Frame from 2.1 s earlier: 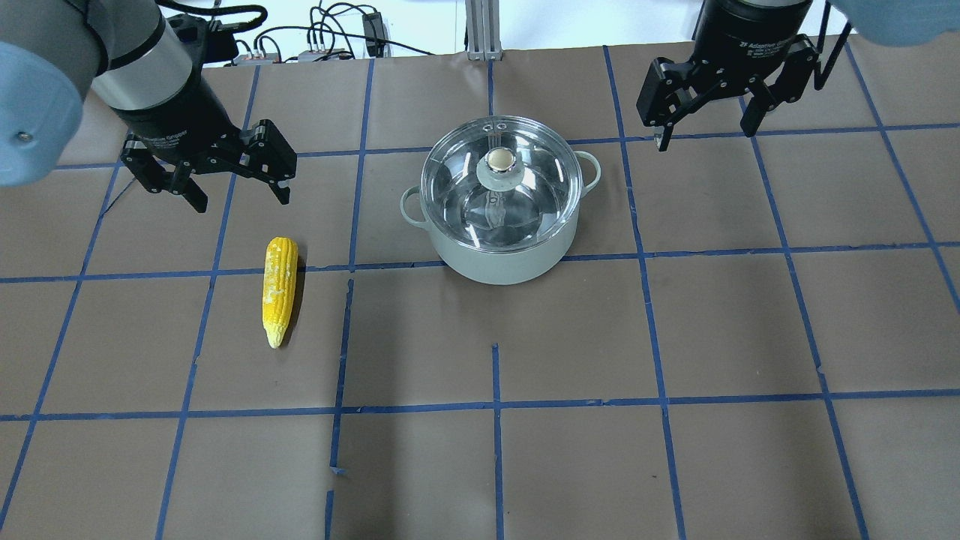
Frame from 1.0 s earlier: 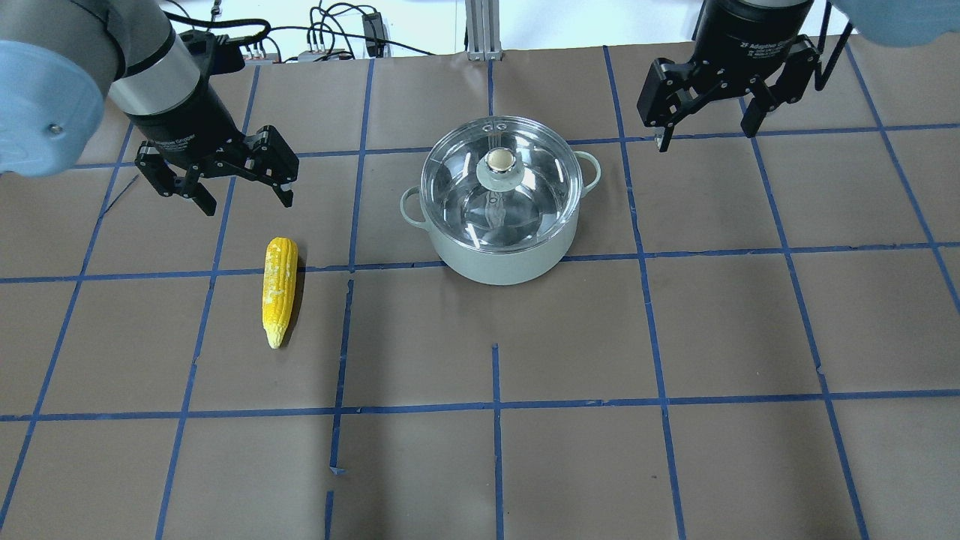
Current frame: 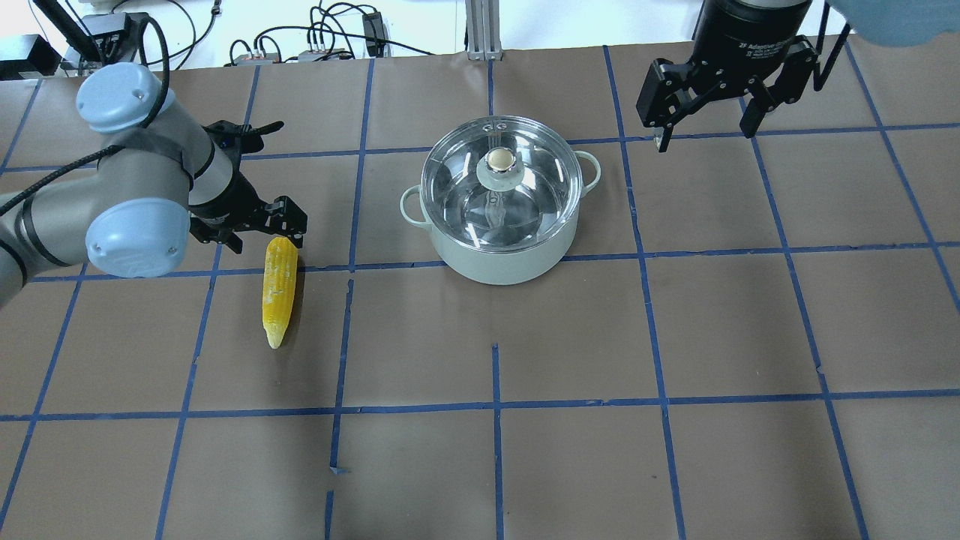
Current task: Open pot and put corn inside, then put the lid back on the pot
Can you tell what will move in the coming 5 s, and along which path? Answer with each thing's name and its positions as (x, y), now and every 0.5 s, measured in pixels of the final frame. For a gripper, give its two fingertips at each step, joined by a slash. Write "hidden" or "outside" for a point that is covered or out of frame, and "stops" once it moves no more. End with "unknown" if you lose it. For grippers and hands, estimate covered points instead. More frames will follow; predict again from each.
yellow corn cob: (279, 291) (279, 291) (279, 291) (279, 291) (279, 291) (277, 285) (277, 269) (279, 251) (280, 232) (348, 206) (446, 191)
glass pot lid with knob: (501, 183) (501, 183) (501, 183) (501, 183) (501, 183) (501, 183) (531, 167) (570, 146) (609, 125) (698, 124) (734, 136)
robot's left gripper: (246, 248)/(301, 243) (247, 273)/(299, 267) (251, 275)/(302, 269) (256, 280)/(307, 274) (259, 280)/(308, 275) (273, 274)/(296, 272) (254, 254)/(265, 254) (239, 237)/(250, 236) (256, 218)/(266, 217) (339, 182)/(350, 180) (456, 160)/(467, 158)
robot's right gripper: (662, 147)/(742, 133) (609, 135)/(684, 123) (506, 146)/(571, 137) (469, 166)/(524, 161) (470, 177)/(527, 174) (473, 170)/(529, 168) (484, 172)/(525, 170) (488, 153)/(520, 152) (558, 112)/(592, 108) (690, 102)/(722, 98) (728, 119)/(759, 117)

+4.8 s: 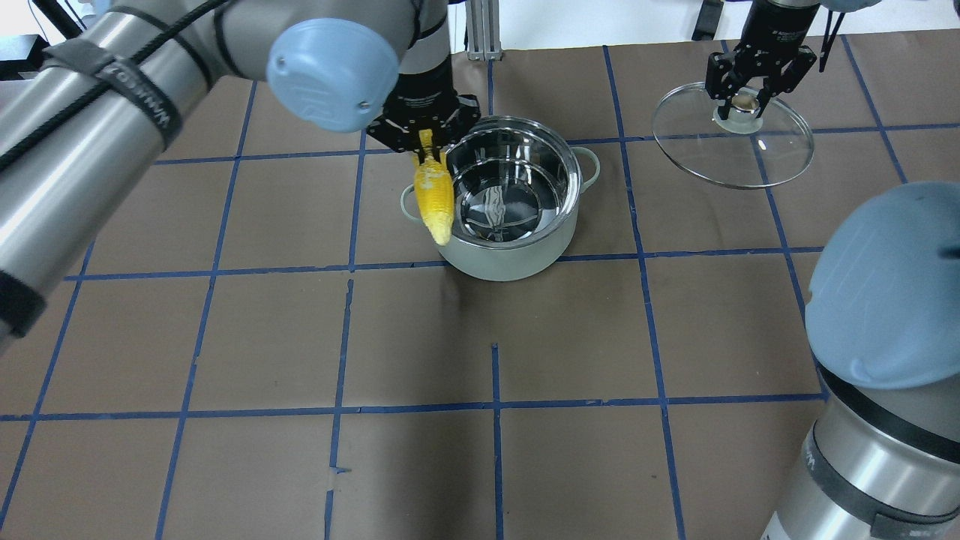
yellow corn cob: (434, 189) (473, 196) (493, 186) (496, 176) (505, 185) (510, 192) stops
glass pot lid with knob: (734, 135) (736, 138) (737, 139) (737, 139) (737, 135) (693, 139) (617, 150) (542, 161) (505, 172) stops
robot's left gripper: (423, 164)/(433, 162) (481, 170)/(491, 168) (487, 162)/(496, 160) (488, 147)/(498, 146) (469, 149)/(518, 137) (405, 131)/(463, 120) (272, 161)/(333, 154) (220, 194)/(286, 188) (206, 198)/(275, 192) (196, 209)/(266, 202) (195, 207)/(265, 199)
robot's right gripper: (724, 116)/(755, 113) (729, 121)/(760, 119) (728, 121)/(759, 119) (728, 120)/(758, 118) (728, 119)/(759, 117) (709, 97)/(741, 94) (609, 97)/(643, 93) (507, 129)/(542, 127) (492, 157)/(524, 154) (487, 160)/(519, 159) (485, 161)/(517, 161)

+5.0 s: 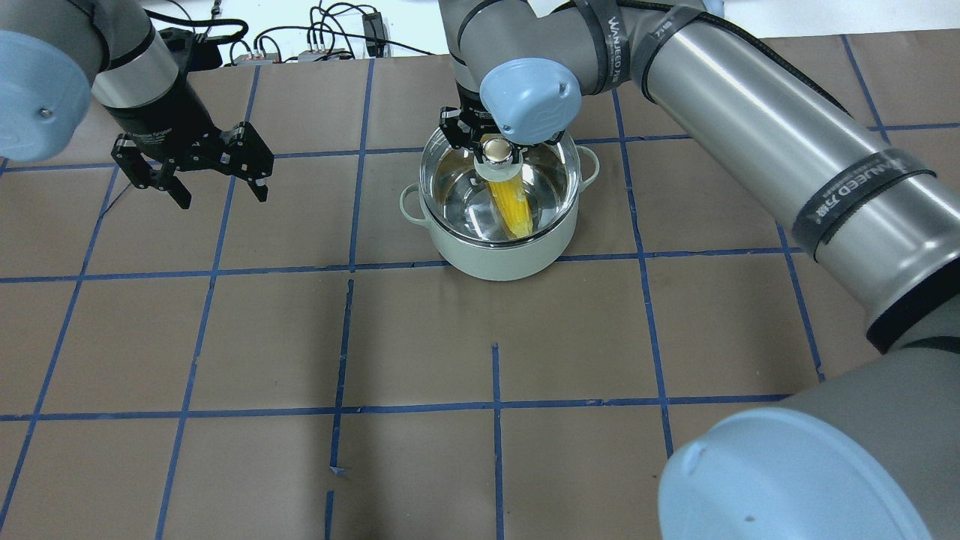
robot's right gripper: (485, 161)/(517, 161) (485, 162)/(517, 162) (487, 167)/(519, 167) (486, 168)/(517, 169) (485, 166)/(517, 167) (485, 163)/(517, 164) (487, 165)/(519, 165) (486, 165)/(518, 166) (487, 167)/(519, 167) (480, 157)/(528, 158) (541, 127)/(604, 123)

